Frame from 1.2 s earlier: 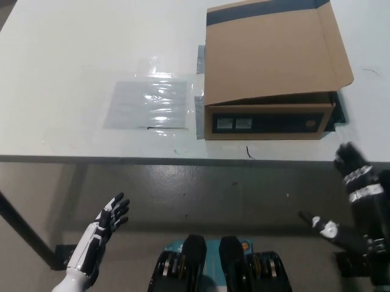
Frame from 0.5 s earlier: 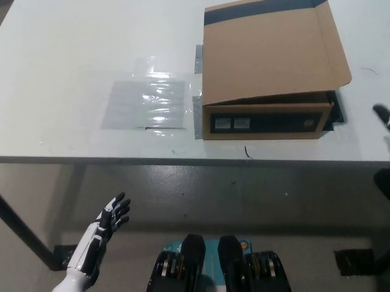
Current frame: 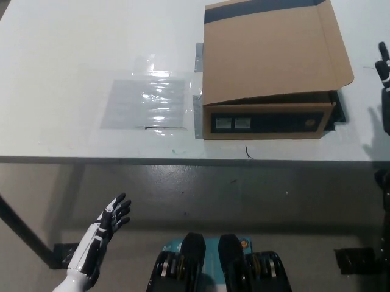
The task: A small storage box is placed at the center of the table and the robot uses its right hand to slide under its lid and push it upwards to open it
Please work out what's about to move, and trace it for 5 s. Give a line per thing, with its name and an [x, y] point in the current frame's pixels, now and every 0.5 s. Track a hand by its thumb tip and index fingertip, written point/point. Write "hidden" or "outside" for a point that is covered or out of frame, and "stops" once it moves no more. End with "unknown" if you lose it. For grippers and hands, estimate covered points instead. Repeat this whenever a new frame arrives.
brown cardboard box lid: [274, 51] [274, 51] [272, 54] [273, 51] [274, 51] [274, 51] [273, 47] [269, 41] [265, 34] [212, 33] [160, 52]
right robot hand: [381, 43]/[389, 27] [357, 47]/[383, 29] [345, 58]/[381, 36] [364, 57]/[388, 34] [362, 56]/[389, 34] [350, 65]/[384, 42] [345, 61]/[380, 35] [326, 57]/[362, 32] [297, 58]/[333, 40] [211, 40]/[246, 7] [140, 78]/[168, 35]

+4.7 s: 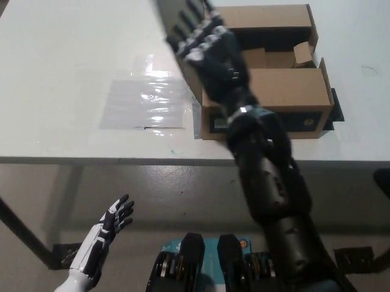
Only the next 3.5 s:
brown cardboard box lid: [185, 35] [144, 63] [136, 46] [134, 46] [134, 49] stops
left robot hand: [128, 195]/[133, 202] [129, 193]/[134, 200] [130, 191]/[135, 198] [130, 191]/[136, 198] [130, 191]/[136, 198] [131, 190]/[137, 197] [131, 196]/[137, 203] [130, 226]/[135, 233]
right robot hand: [169, 40]/[202, 0] [121, 104]/[146, 58] [133, 55]/[161, 12] [175, 13]/[213, 0] [274, 98]/[332, 29] [343, 199]/[389, 122] [323, 231]/[365, 172] [314, 274]/[354, 216]

